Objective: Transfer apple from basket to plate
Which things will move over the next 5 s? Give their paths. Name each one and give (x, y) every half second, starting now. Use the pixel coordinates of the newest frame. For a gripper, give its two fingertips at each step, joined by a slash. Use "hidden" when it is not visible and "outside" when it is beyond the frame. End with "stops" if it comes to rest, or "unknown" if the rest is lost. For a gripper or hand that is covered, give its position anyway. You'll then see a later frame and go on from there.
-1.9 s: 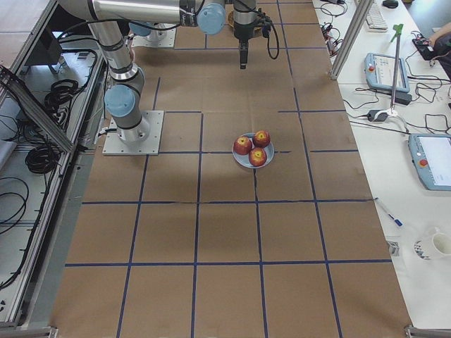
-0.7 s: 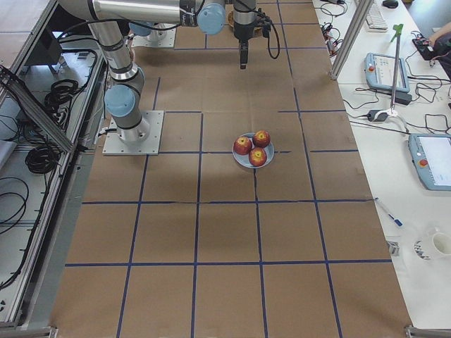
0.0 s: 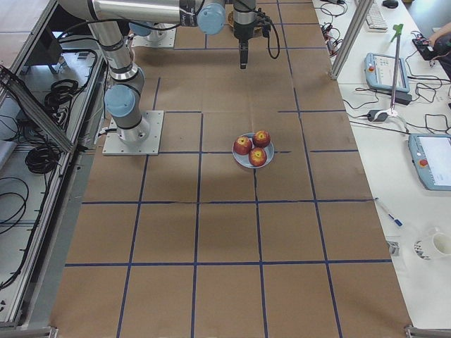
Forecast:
robot's left gripper: outside outside outside/(239, 2) (251, 0)/(245, 5) (251, 7)/(245, 11) (249, 12)/(243, 17) (247, 17)/(241, 22) (248, 19)/(242, 24) stops

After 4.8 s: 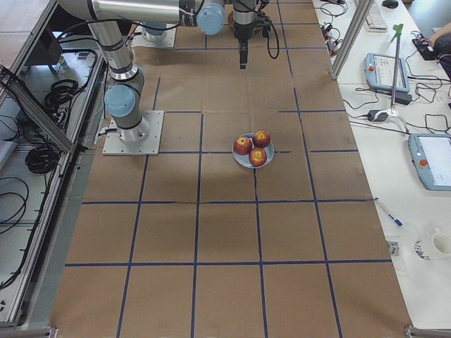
red-yellow apple: hidden hidden (256, 36) (253, 56) (249, 69) stops
robot's left gripper: (248, 22)/(244, 25) (253, 18)/(250, 22) (254, 30)/(253, 35) (252, 57)/(251, 63) (249, 67)/(248, 73) (247, 70)/(246, 77) (247, 70)/(245, 78) (248, 60)/(246, 71) (242, 25)/(241, 36) (239, 1)/(237, 9) outside/(237, 1)

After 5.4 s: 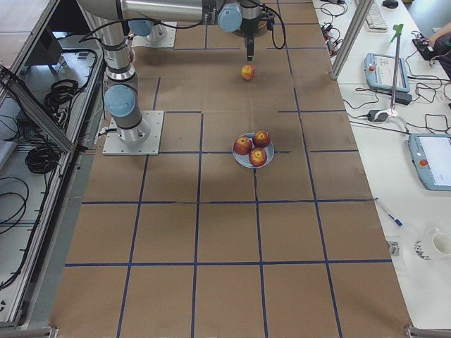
red-yellow apple: (248, 72) (248, 72) (248, 71) (249, 70) (249, 69) (251, 66) (253, 82) (251, 114) (259, 131) (259, 137) (257, 137)
robot's right gripper: (249, 48)/(250, 61) (252, 49)/(252, 61) (253, 57)/(253, 69) (251, 67)/(251, 78) (250, 71)/(250, 78) (254, 62)/(253, 68) (257, 79)/(257, 86) (253, 112)/(254, 122) (261, 131)/(262, 140) (261, 135)/(262, 145) (259, 136)/(261, 145)

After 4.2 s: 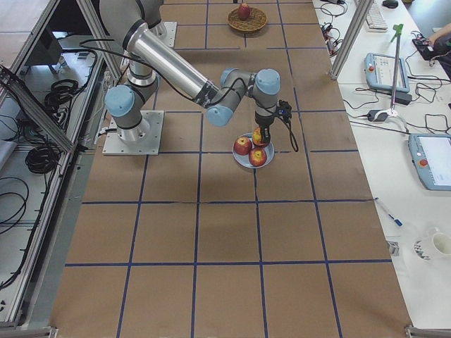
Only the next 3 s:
robot's right gripper: (262, 134)/(263, 143) (260, 135)/(262, 145) (259, 135)/(261, 146) (260, 126)/(262, 143) (257, 92)/(260, 108) (245, 59)/(245, 74) (239, 50)/(239, 64)

